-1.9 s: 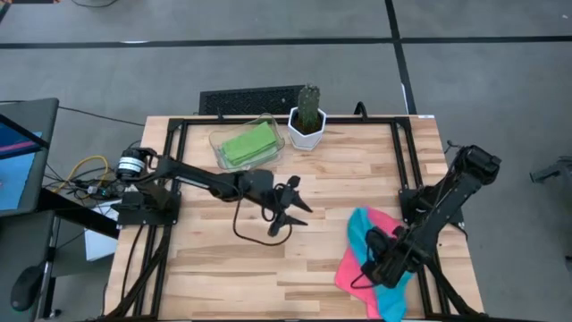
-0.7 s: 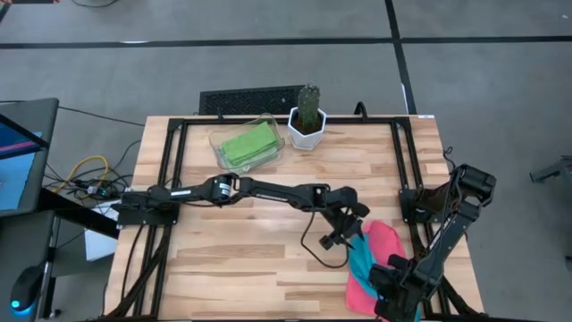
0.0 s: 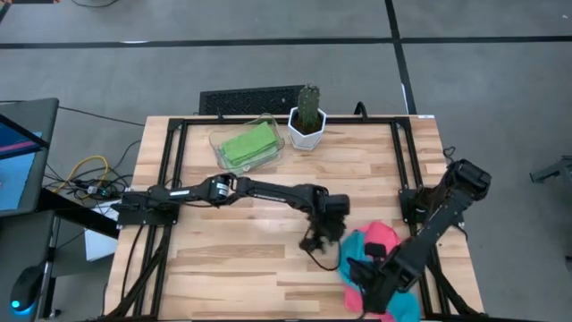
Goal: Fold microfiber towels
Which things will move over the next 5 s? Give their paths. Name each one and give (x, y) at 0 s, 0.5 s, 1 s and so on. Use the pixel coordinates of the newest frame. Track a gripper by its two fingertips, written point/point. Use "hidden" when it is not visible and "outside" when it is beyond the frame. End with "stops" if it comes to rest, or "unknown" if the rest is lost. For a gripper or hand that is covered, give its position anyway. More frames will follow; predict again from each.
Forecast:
blue microfiber towel: (375, 278) (302, 253) (302, 256) (301, 260) (301, 262) (301, 262) (301, 262) (306, 248) (311, 226) (314, 215) (314, 215)
robot's left gripper: (332, 246)/(325, 253) (249, 256)/(245, 261) (252, 231)/(250, 239) (265, 255)/(261, 265) (266, 262)/(262, 273) (268, 259)/(265, 270) (268, 259)/(265, 270) (272, 253)/(269, 264) (281, 239)/(281, 250) (309, 245)/(309, 257) (316, 237)/(318, 247)
robot's right gripper: (363, 283)/(363, 282) (300, 249)/(300, 247) (310, 252)/(308, 245) (304, 236)/(303, 223) (329, 252)/(328, 241) (321, 249)/(318, 237) (315, 248)/(313, 242) (313, 214)/(313, 214) (332, 184)/(332, 184) (331, 187)/(331, 187) (331, 191)/(332, 190)

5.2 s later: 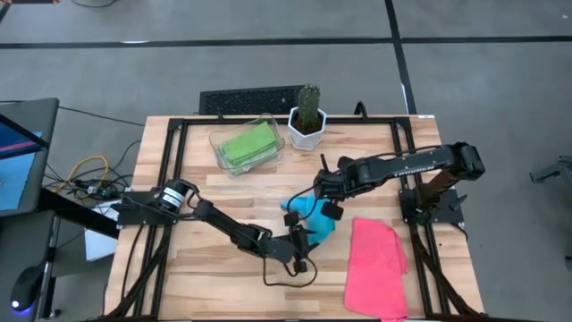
blue microfiber towel: (314, 216) (303, 223) (293, 230) (276, 252) (282, 271) (279, 269) (275, 248) (273, 223) (274, 259) (274, 272) (273, 251)
robot's left gripper: (316, 234)/(318, 245) (318, 246)/(318, 247) (267, 240)/(267, 240) (226, 251)/(226, 251) (224, 267)/(224, 267) (226, 247)/(226, 247) (229, 201)/(229, 201) (230, 187)/(230, 187) (223, 257)/(223, 257) (224, 241)/(224, 241) (224, 199)/(224, 199)
robot's right gripper: (331, 190)/(331, 190) (335, 191)/(335, 191) (343, 212)/(343, 212) (348, 234)/(348, 234) (345, 272)/(345, 271) (340, 248)/(341, 248) (328, 204)/(328, 203) (324, 189)/(324, 189) (340, 263)/(340, 262) (343, 251)/(343, 251) (323, 198)/(323, 198)

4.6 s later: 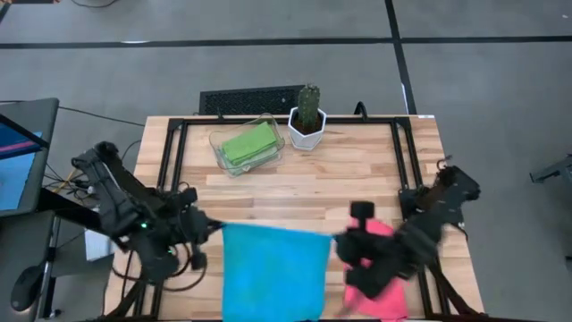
blue microfiber towel: (273, 273) (273, 245) (275, 240) (276, 247) (276, 249) (274, 233) (275, 241) (276, 244) stops
robot's left gripper: (225, 225)/(225, 225) (224, 194)/(224, 194) (232, 215)/(232, 215) (235, 236)/(235, 236) (233, 246)/(233, 246) (233, 187)/(233, 187) (233, 211)/(233, 211) (235, 236)/(235, 236) (236, 249)/(236, 249) (235, 255)/(235, 255) (237, 269)/(237, 269)
robot's right gripper: (336, 236)/(336, 236) (323, 195)/(323, 195) (318, 221)/(318, 221) (320, 252)/(320, 252) (319, 260)/(319, 260) (322, 199)/(323, 198) (318, 224)/(318, 224) (315, 250)/(315, 250) (316, 254)/(316, 254) (317, 267)/(317, 263) (315, 273)/(315, 269)

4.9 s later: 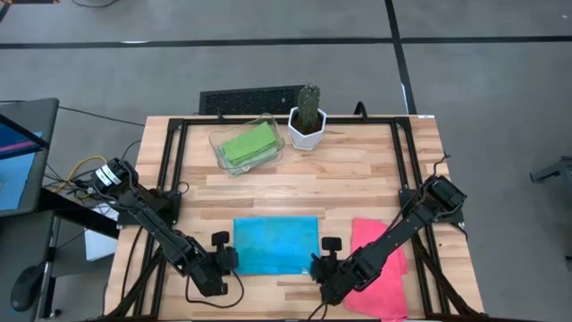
robot's left gripper: (237, 265)/(237, 265) (236, 273)/(235, 277) (230, 284)/(228, 292) (236, 278)/(234, 286) (250, 263)/(249, 272) (249, 276)/(249, 277) (248, 277)/(248, 277) (250, 276)/(250, 276) (254, 271)/(254, 271) (255, 283)/(255, 283) (255, 283)/(255, 283)
robot's right gripper: (317, 271)/(317, 267) (311, 272)/(311, 268) (299, 264)/(299, 260) (300, 270)/(300, 267) (307, 275)/(307, 273) (307, 274)/(307, 273) (288, 272)/(287, 271) (278, 289)/(277, 288) (280, 290)/(279, 289) (271, 283)/(270, 282) (271, 286)/(270, 285)

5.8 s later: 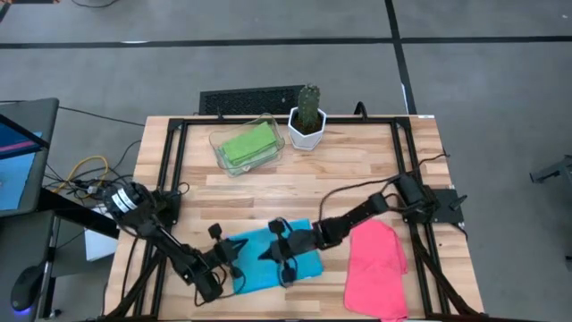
blue microfiber towel: (274, 256) (273, 255) (273, 255) (273, 255) (273, 254) (272, 251) (271, 247) (270, 244) stops
robot's left gripper: (248, 240)/(248, 240) (241, 236)/(241, 236) (241, 236)/(241, 236) (240, 238)/(240, 238) (241, 236)/(241, 236) (239, 223)/(239, 223) (241, 214)/(241, 214) (243, 222)/(244, 224) (257, 223)/(257, 223) (258, 227)/(258, 227) (261, 228)/(261, 228)
robot's right gripper: (259, 258)/(259, 257) (262, 244)/(262, 243) (266, 227)/(266, 226) (276, 218)/(276, 217) (290, 221)/(290, 221) (295, 221)/(295, 220) (296, 213)/(296, 211) (306, 217)/(307, 207) (308, 223)/(308, 214) (311, 220)/(312, 216) (302, 218)/(302, 217)

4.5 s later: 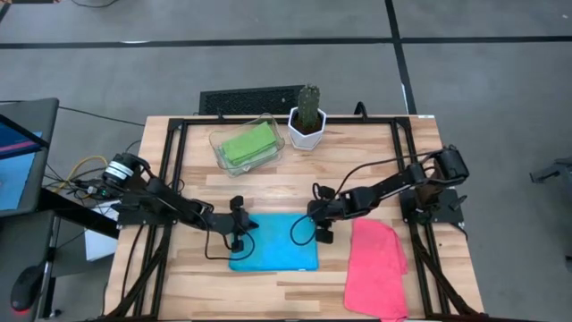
robot's right gripper: (311, 220)/(312, 216) (302, 218)/(302, 217) (288, 216)/(288, 215) (279, 209)/(280, 208) (275, 212)/(275, 211) (275, 215)/(275, 213) (271, 219)/(271, 212) (282, 222)/(282, 213) (292, 239)/(291, 232) (287, 249)/(287, 242) (282, 247)/(282, 240)

